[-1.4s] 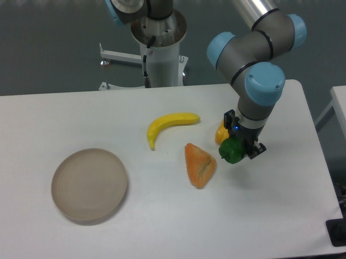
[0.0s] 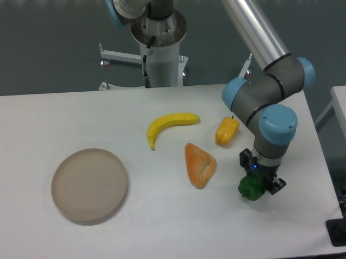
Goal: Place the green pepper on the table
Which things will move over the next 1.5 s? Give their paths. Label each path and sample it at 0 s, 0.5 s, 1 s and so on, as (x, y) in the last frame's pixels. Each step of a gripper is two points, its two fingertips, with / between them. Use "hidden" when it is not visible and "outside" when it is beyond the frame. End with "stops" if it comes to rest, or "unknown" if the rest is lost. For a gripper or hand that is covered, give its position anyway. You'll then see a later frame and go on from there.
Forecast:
black robot gripper: (250, 176)/(264, 188) (248, 181)/(262, 193) (243, 173)/(267, 197) (229, 152)/(254, 175)

